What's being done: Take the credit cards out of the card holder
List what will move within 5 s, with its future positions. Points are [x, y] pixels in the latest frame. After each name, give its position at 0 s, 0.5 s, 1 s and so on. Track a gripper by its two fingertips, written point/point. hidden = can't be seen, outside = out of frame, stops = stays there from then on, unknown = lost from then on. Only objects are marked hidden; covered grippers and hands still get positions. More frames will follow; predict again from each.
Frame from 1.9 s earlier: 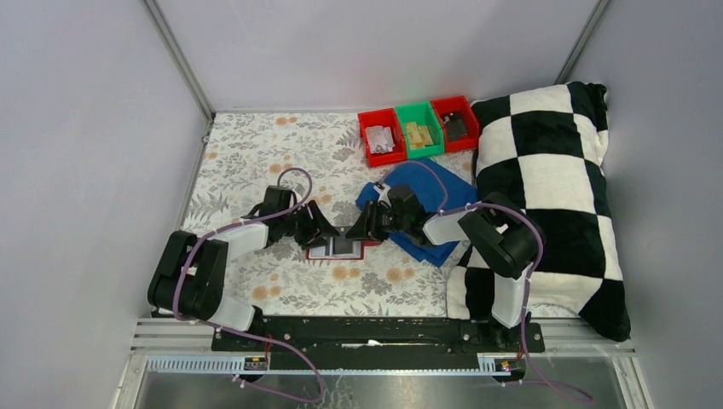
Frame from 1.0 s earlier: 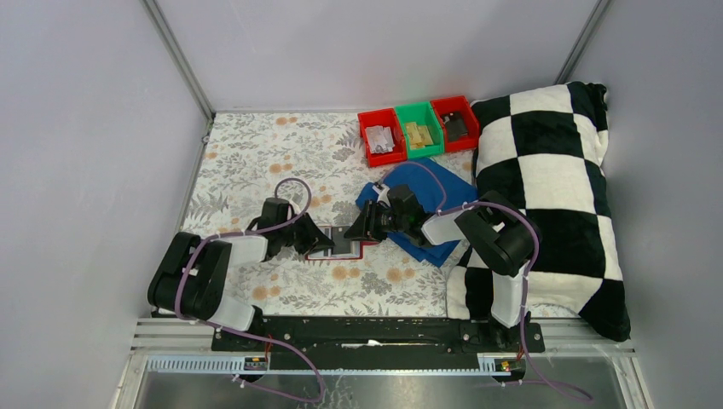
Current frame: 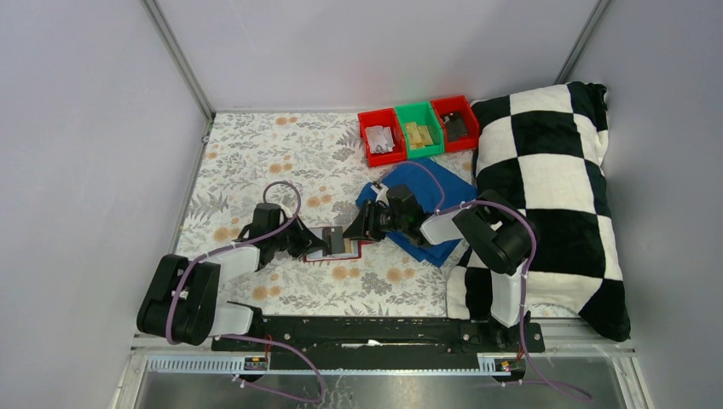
robot's left gripper: [326, 244]/[326, 244] [321, 246]/[327, 241] [321, 245]/[328, 239] [321, 245]/[328, 239] [322, 242]/[330, 236] [317, 236]/[327, 228] [319, 228]/[328, 223] [322, 229]/[327, 226] [323, 231]/[324, 231] [323, 230]/[323, 230] [325, 239]/[327, 237]

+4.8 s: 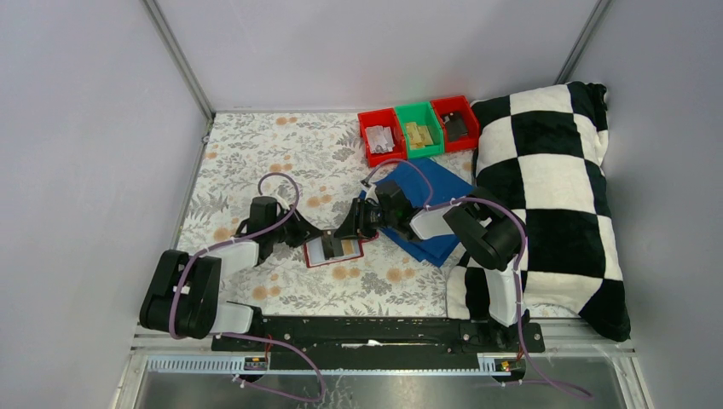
black credit card: [332, 244] [331, 243] [323, 219] [323, 199] [333, 191] [335, 191] [334, 190] [397, 130] [451, 97] [457, 113] [453, 123]
robot's left gripper: [323, 232]/[323, 232] [329, 242]/[329, 242] [317, 232]/[317, 232] [322, 193]/[322, 193] [331, 189]/[331, 189] [332, 189]/[332, 189] [332, 187]/[332, 187] [310, 186]/[324, 180] [301, 184]/[319, 179] [309, 190]/[325, 186] [316, 193]/[330, 186]
robot's right gripper: [335, 236]/[341, 237] [335, 236]/[341, 237] [335, 236]/[341, 237] [344, 207]/[353, 206] [342, 194]/[345, 193] [339, 195]/[339, 195] [337, 193]/[337, 193] [373, 141]/[373, 141] [469, 97]/[469, 97] [458, 121]/[458, 121] [454, 127]/[454, 127]

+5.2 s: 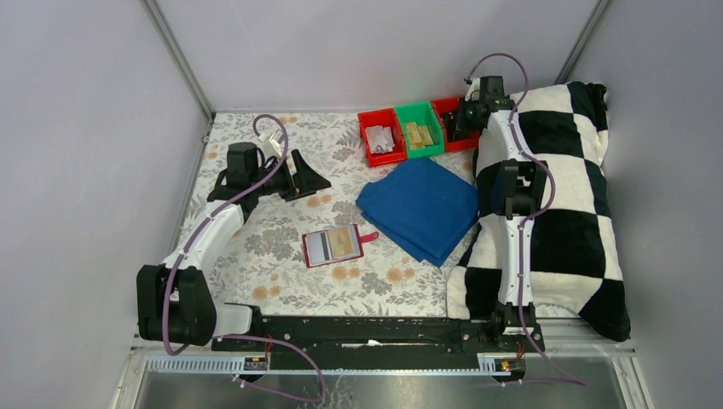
robot's left gripper: [316, 190]/[330, 183] [315, 191]/[329, 183] [313, 195]/[328, 187] [304, 197]/[322, 189] [303, 225]/[322, 214] [316, 246]/[331, 233] [311, 247]/[329, 234] [309, 251]/[329, 238] [314, 248]/[333, 236] [316, 245]/[334, 232] [305, 233]/[323, 219]
robot's right gripper: [451, 130]/[451, 130] [448, 124]/[448, 124] [444, 120]/[455, 122] [449, 73]/[463, 74] [355, 166]/[367, 163] [346, 239]/[354, 239] [344, 241]/[352, 240] [343, 241]/[352, 241] [343, 241]/[352, 241] [339, 245]/[348, 245] [329, 239]/[337, 240]

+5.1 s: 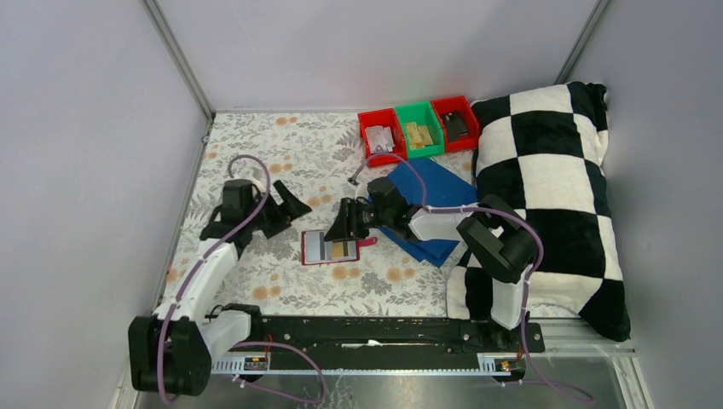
robot's left gripper: [292, 223]/[311, 209] [290, 229]/[307, 215] [304, 241]/[317, 225] [307, 243]/[317, 231] [312, 244]/[318, 238] [316, 245]/[321, 240] [310, 243]/[316, 238] [305, 245]/[312, 239] [309, 247]/[316, 241] stops

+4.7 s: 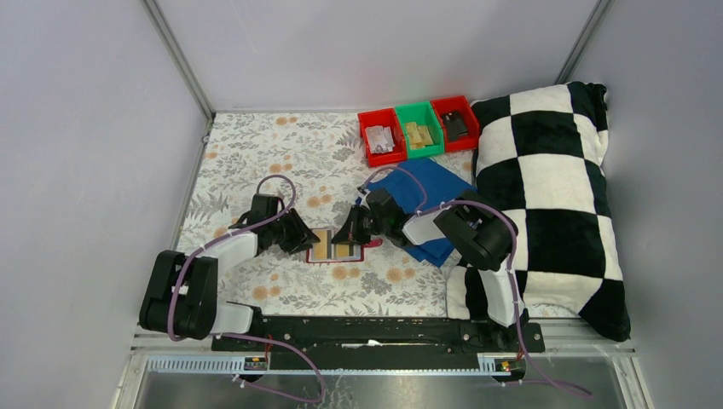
gold credit card: [321, 244] [331, 247] [335, 247] stops
robot's left gripper: [312, 245]/[319, 240] [315, 244]/[321, 239] [315, 244]/[320, 239] [312, 254]/[317, 249] [322, 248]/[327, 242] [336, 249]/[341, 244] [337, 248]/[342, 243] [331, 245]/[336, 241] stops
robot's right gripper: [333, 241]/[333, 241] [341, 244]/[341, 244] [346, 244]/[346, 244] stops

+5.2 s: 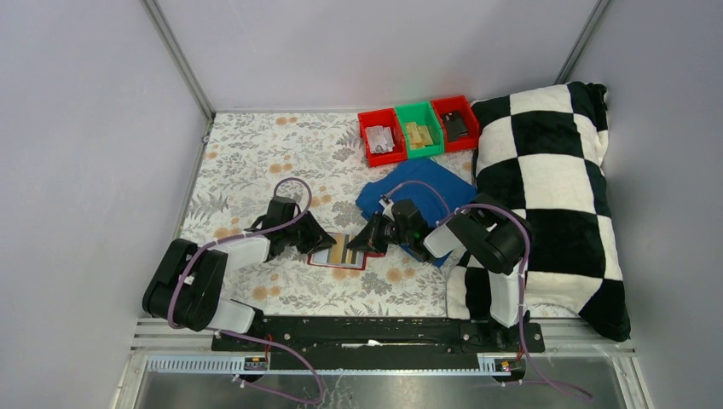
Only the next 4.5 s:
gold credit card: [339, 249] [342, 249] [349, 248] [357, 234] [368, 207] [397, 156] [419, 126] [417, 133] stops
robot's left gripper: [331, 245]/[335, 242] [332, 244]/[335, 241] [331, 244]/[335, 241] [319, 245]/[323, 242] [311, 234]/[317, 231] [309, 223]/[315, 219] [311, 225]/[317, 222] [312, 228]/[318, 225] [313, 229]/[319, 225] [308, 225]/[316, 220]
robot's right gripper: [348, 245]/[348, 246] [351, 247]/[351, 247] [356, 246]/[356, 246] [363, 240]/[363, 240] [368, 226]/[368, 226] [411, 137]/[411, 137] [426, 113]/[426, 113] [427, 130]/[427, 130] [414, 131]/[425, 127] [419, 99]/[442, 96]

